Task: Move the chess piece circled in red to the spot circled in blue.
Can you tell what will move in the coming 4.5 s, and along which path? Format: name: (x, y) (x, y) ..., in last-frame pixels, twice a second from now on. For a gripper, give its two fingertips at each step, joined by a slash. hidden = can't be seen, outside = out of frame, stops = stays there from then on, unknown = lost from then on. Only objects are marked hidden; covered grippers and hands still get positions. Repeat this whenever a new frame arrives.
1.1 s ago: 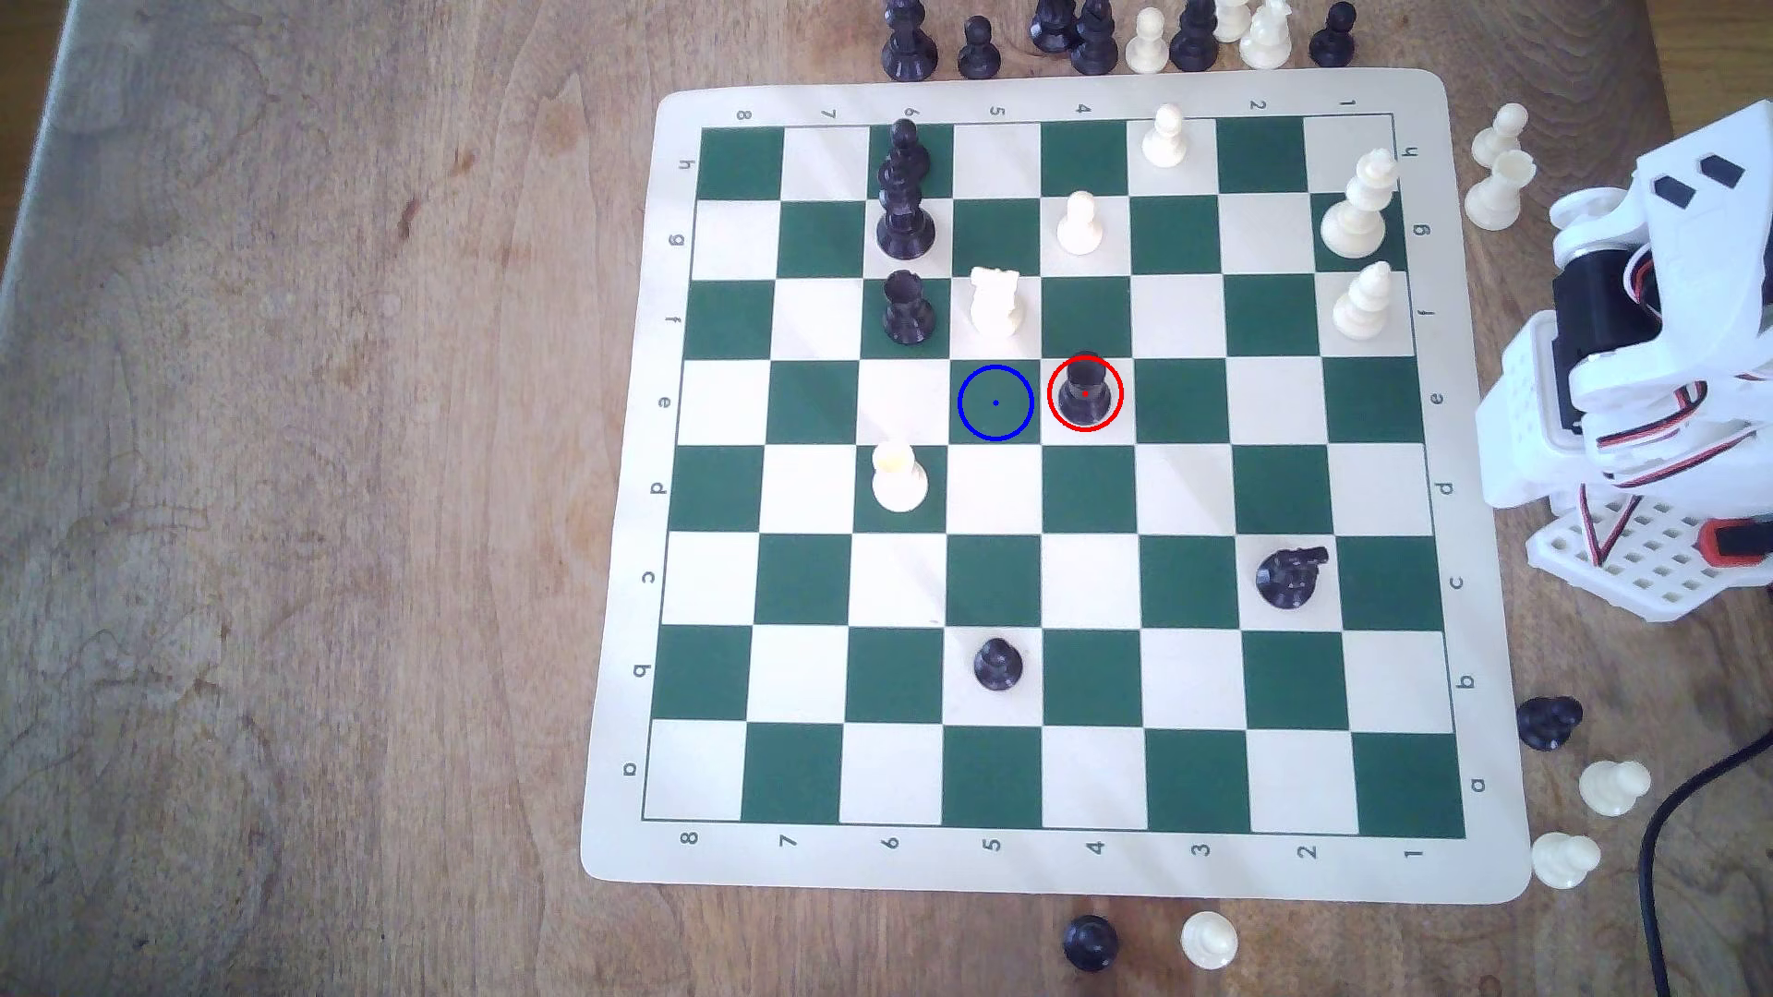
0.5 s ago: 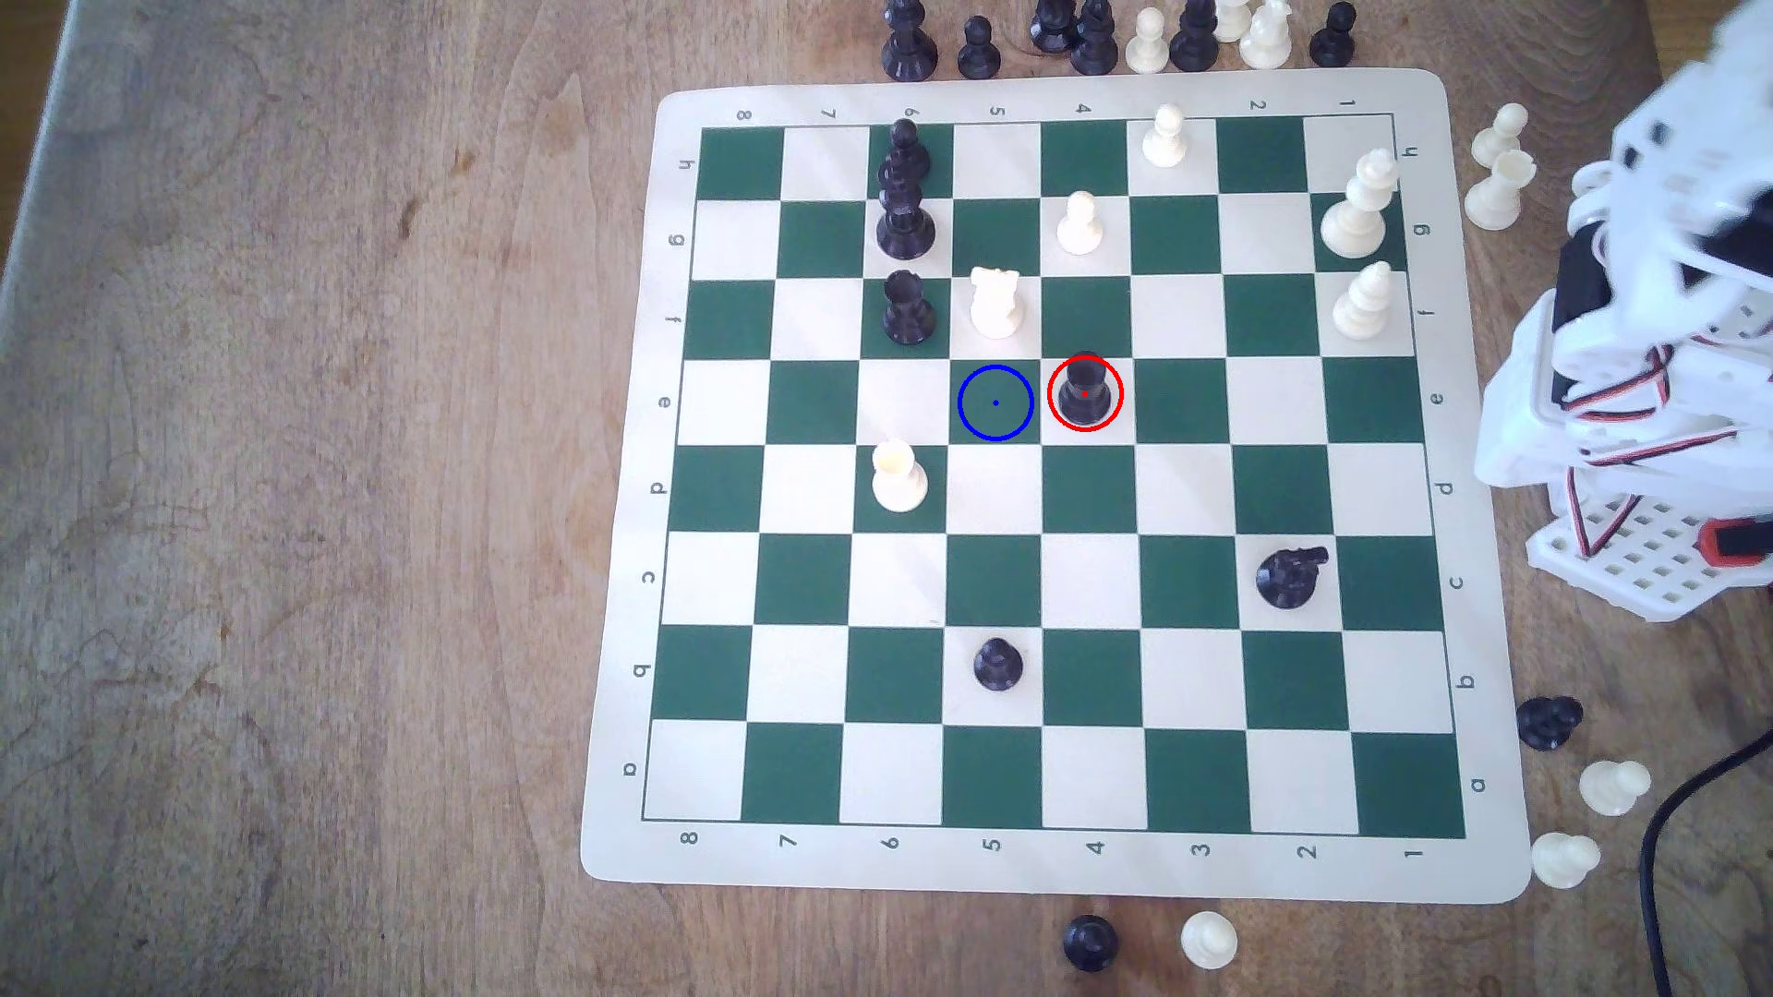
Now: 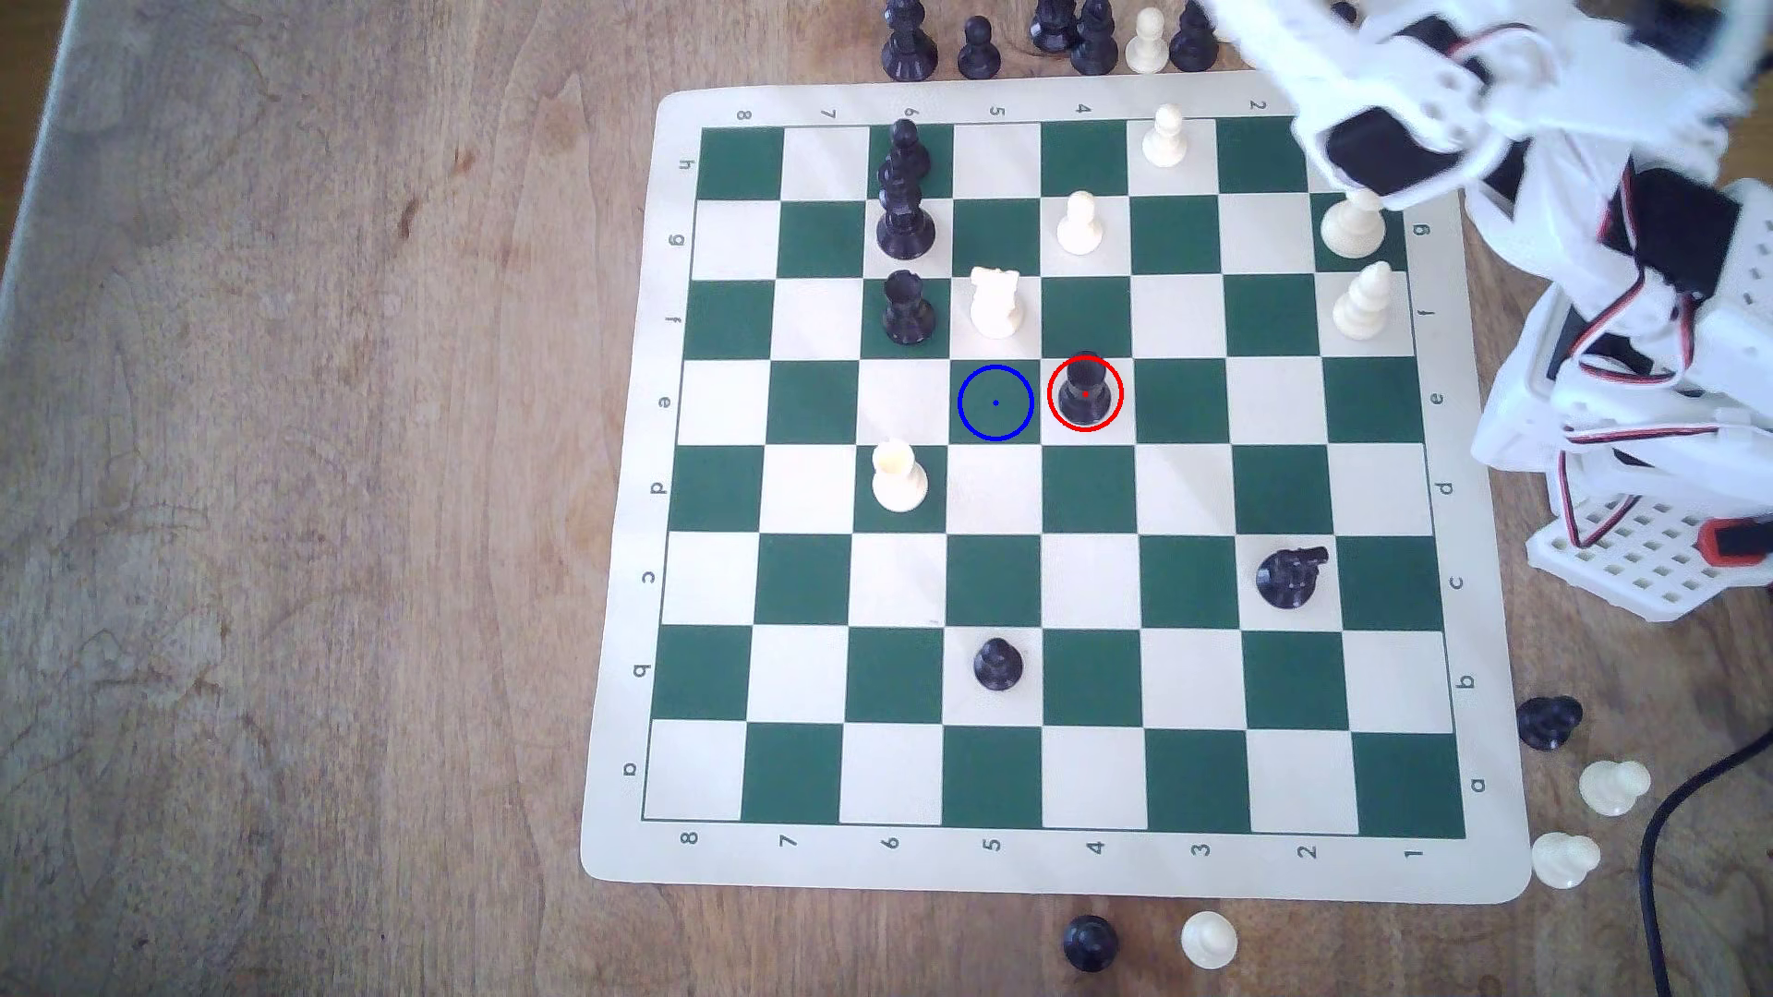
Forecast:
black rook: (1086, 391) (1086, 391) (1086, 391) (1086, 391) (1086, 391) (1086, 391) (1087, 391) (1083, 391) (1049, 385) (1003, 396)
gripper: outside (1117, 250)/(1117, 248) (1103, 314)/(1119, 275) (1096, 375)/(1114, 322) (1092, 388)/(1111, 329) (1056, 389)/(1074, 334) (1051, 398)/(1062, 361) (1070, 401)/(1076, 380) (1014, 386)/(1019, 364) (962, 404)/(967, 384)

